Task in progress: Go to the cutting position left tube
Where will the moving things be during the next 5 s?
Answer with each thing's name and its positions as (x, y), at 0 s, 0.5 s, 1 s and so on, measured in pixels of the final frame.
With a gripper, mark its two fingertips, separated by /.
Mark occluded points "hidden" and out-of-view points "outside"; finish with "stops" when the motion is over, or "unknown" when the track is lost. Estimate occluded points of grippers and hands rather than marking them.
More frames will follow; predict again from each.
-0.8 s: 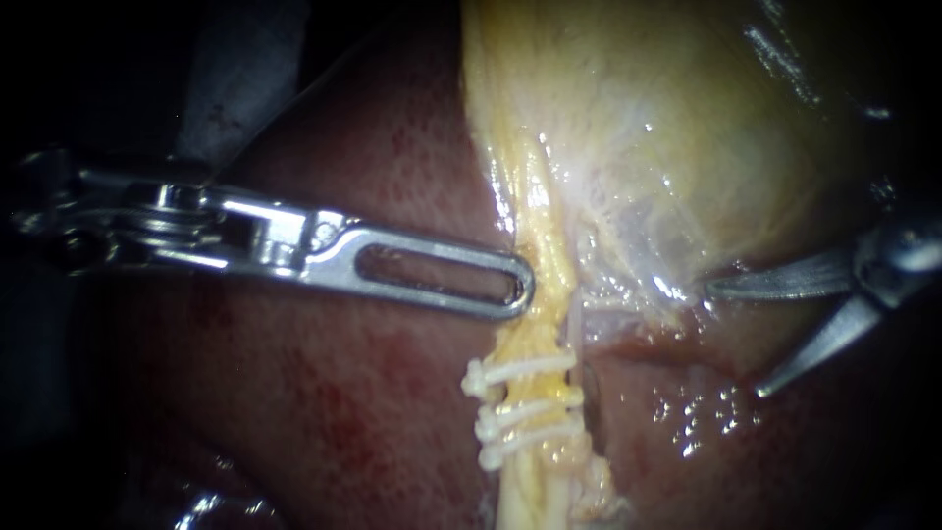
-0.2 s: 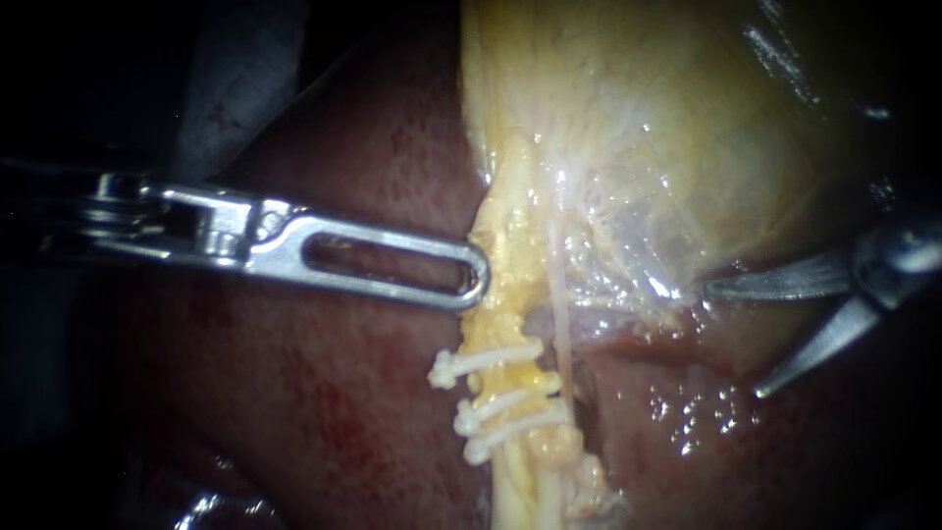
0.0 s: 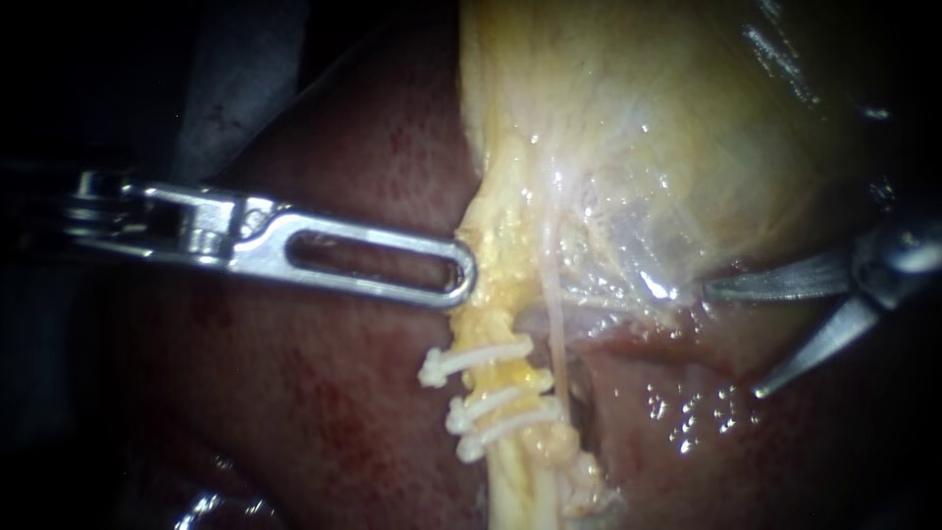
left gripper: (475, 277)/(471, 272) (455, 277)/(449, 272) (456, 281)/(450, 275) (462, 283)/(456, 277) (469, 284)/(464, 278) (475, 283)/(469, 277) (479, 283)/(473, 277) (482, 284)/(476, 278) (486, 284)/(480, 278) (490, 283)/(484, 278) (494, 283)/(488, 277)
right gripper: (701, 290)/(757, 395) (692, 289)/(748, 392) (646, 244)/(671, 349) (615, 275)/(639, 370) (564, 314)/(592, 400) (527, 337)/(551, 423) (514, 342)/(527, 416) (502, 347)/(504, 410) (491, 352)/(484, 406) (483, 356)/(470, 404) (474, 360)/(456, 403)

